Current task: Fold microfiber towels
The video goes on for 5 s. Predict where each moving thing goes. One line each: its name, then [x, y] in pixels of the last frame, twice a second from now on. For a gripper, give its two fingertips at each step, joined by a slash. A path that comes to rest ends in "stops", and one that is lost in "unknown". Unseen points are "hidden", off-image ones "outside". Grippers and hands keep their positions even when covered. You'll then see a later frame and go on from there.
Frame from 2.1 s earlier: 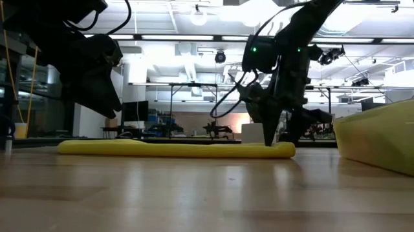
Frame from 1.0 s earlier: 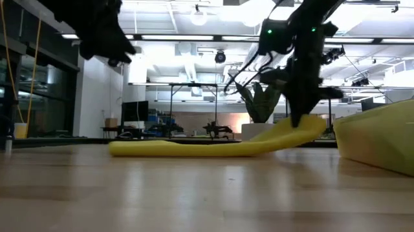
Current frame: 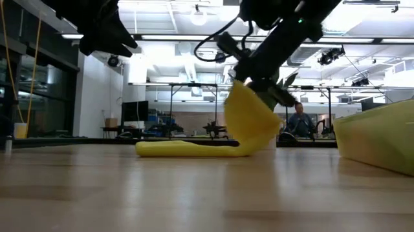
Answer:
yellow microfiber towel: [223, 132] [205, 137] [195, 140] [193, 144] [193, 145] [193, 145] [193, 145] [193, 144] [223, 142] [253, 138] [268, 134]
robot's right gripper: [226, 105]/[226, 105] [194, 110]/[194, 110] [174, 111]/[174, 111] [167, 103]/[174, 113] [184, 92]/[197, 108] [230, 133]/[247, 140] [222, 144]/[240, 152] [224, 152]/[225, 153] [260, 144]/[260, 144] [279, 137]/[279, 137] [275, 117]/[275, 117]

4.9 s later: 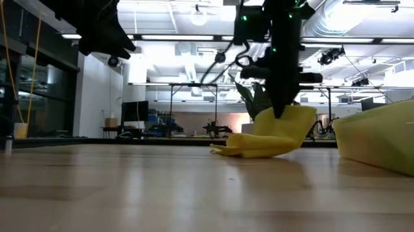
yellow microfiber towel: [268, 134] [265, 135] [264, 136] [265, 136] [262, 137] [249, 138] [235, 140] [226, 140] [226, 140] [227, 140] [251, 122]
robot's left gripper: [128, 50]/[133, 43] [129, 50]/[133, 43] [130, 53]/[135, 47] [132, 61]/[137, 56] stops
robot's right gripper: [280, 120]/[280, 120] [260, 119]/[260, 119] [309, 117]/[309, 117] [285, 118]/[285, 118] [263, 126]/[263, 126] [241, 132]/[241, 132] [210, 119]/[224, 128] [194, 100]/[206, 113] [231, 126]/[245, 131] [229, 148]/[243, 152] [237, 161]/[239, 162]

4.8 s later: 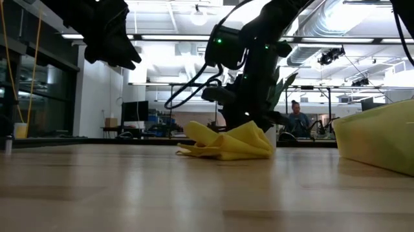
yellow microfiber towel: [227, 140] [286, 94] [345, 48] [377, 53] [392, 93] [396, 110] stops
robot's left gripper: [134, 61]/[139, 55] [133, 62]/[138, 56] [133, 61]/[138, 56] [135, 59]/[141, 54] [135, 59]/[141, 54] [135, 59]/[141, 54] [141, 17]/[143, 7] outside [108, 21]/[108, 21] [106, 43]/[106, 43] [108, 50]/[108, 50]
robot's right gripper: [232, 156]/[244, 159] [237, 127]/[237, 127] [309, 18]/[309, 18] outside outside outside [283, 26]/[284, 42] outside outside outside outside

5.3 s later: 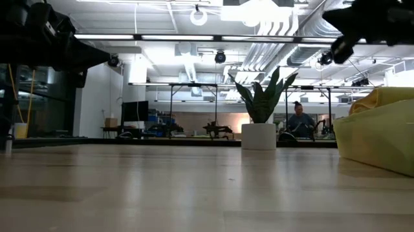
robot's left gripper: [108, 50]/[108, 50] [108, 48]/[108, 48] [107, 47]/[107, 47] [103, 42]/[103, 42] stops
robot's right gripper: [320, 15]/[320, 15] [318, 64]/[318, 64] [318, 70]/[318, 70] [320, 56]/[320, 56] [319, 59]/[319, 59] stops

